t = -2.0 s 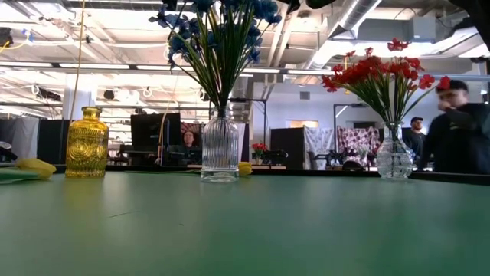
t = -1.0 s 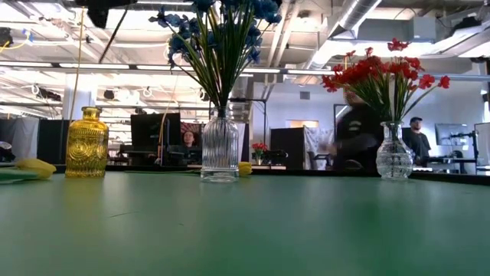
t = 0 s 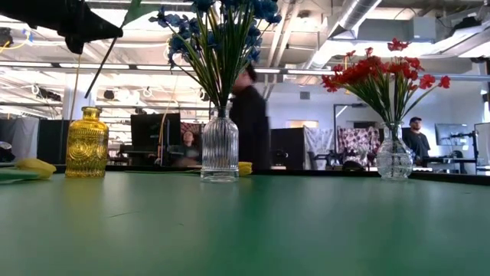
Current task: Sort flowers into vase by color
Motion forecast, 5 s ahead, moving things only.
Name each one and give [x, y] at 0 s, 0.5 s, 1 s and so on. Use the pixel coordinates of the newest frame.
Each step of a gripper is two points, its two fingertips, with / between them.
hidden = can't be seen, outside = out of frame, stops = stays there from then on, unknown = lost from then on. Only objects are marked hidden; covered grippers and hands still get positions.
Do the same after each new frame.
yellow tulip: [117, 37] [124, 43] [120, 51] [118, 54] [115, 71] [114, 81] stops
robot's left gripper: [123, 35]/[123, 35] [127, 45]/[127, 45] [121, 54]/[121, 54] [120, 60]/[120, 60] [118, 57]/[119, 50] [101, 31]/[99, 21] [84, 45]/[79, 30] [65, 47]/[61, 31] [48, 48]/[41, 30] outside outside

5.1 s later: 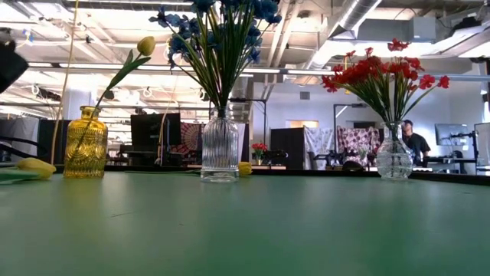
yellow tulip: [23, 172] [23, 172] [23, 172] [23, 172] hidden hidden hidden [112, 24] [111, 31] [110, 39] [108, 48]
robot's left gripper: outside outside outside outside outside outside outside [127, 3]/[127, 2] [117, 18]/[117, 18] [113, 37]/[113, 37] [111, 45]/[111, 45]

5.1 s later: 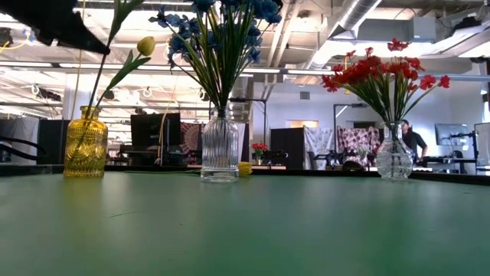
yellow tulip: [107, 50] [106, 61] [103, 68] stops
robot's left gripper: [111, 50]/[111, 50] [102, 74]/[102, 74] [98, 79]/[99, 79] [95, 58]/[95, 53] outside outside [173, 47]/[177, 44] [177, 89]/[179, 88] [174, 125]/[173, 124] [174, 154]/[172, 153] [172, 172]/[169, 172]
robot's right gripper: outside outside/[254, 11] [264, 5]/[259, 22] [264, 5]/[259, 22] [264, 5]/[259, 22] [264, 5]/[259, 22] [273, 12]/[267, 29] [295, 15]/[286, 32] outside/[313, 21] [335, 1]/[319, 24] outside/[316, 22]

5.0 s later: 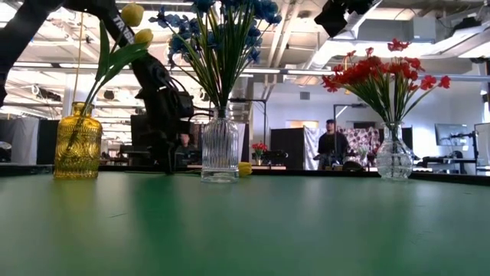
yellow tulip: [195, 171] [195, 171] [204, 100] [175, 37] [136, 20] [126, 26] [111, 27] [113, 41] stops
robot's left gripper: [172, 172]/[169, 172] [168, 171]/[168, 171] [185, 108]/[185, 108] [171, 46]/[171, 46] [144, 25]/[144, 25] [127, 18]/[127, 18] [112, 19]/[112, 19] [118, 45]/[118, 45] [117, 43]/[117, 43] stops
robot's right gripper: outside/[316, 22] [331, 3]/[316, 24] [330, 3]/[315, 24] outside/[310, 19] outside/[309, 18] outside/[305, 14] outside/[303, 12] outside/[302, 7] outside/[300, 3] outside outside

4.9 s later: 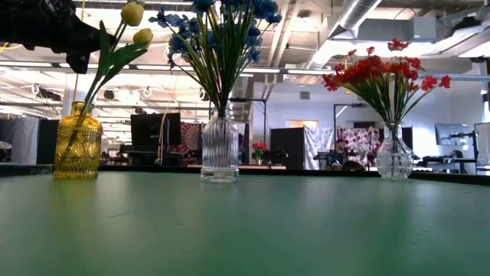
yellow tulip: [114, 44] [114, 44] [114, 44] [114, 44] [113, 43] [112, 42] [109, 37] [101, 20] [101, 18] [107, 24] [117, 31]
robot's left gripper: [116, 40]/[116, 40] [116, 40]/[116, 40] [116, 40]/[116, 40] [116, 40]/[116, 40] [115, 38]/[115, 38] [116, 39]/[115, 38] [115, 37]/[113, 31] [103, 21]/[102, 16] [102, 2]/outside [113, 27]/[108, 13] [121, 32]/[114, 18]

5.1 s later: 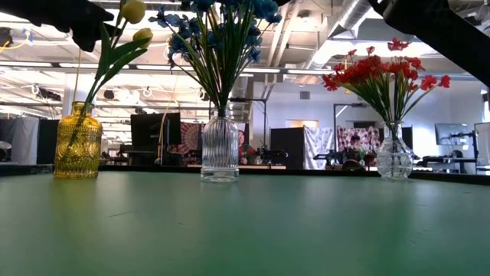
yellow tulip: [119, 33] [119, 27] [118, 25] [116, 26] [109, 28] [103, 35] [101, 60] stops
robot's left gripper: [122, 32]/[114, 19] [123, 25]/[119, 18] [122, 20]/[122, 19] [123, 21]/[123, 21] [109, 18]/[109, 18] [106, 22]/[106, 21] [108, 26]/[105, 19] [113, 36]/[112, 30] [108, 10]/[108, 4] outside outside
robot's right gripper: outside outside outside outside/[155, 3] outside outside outside outside outside outside outside/[318, 8]

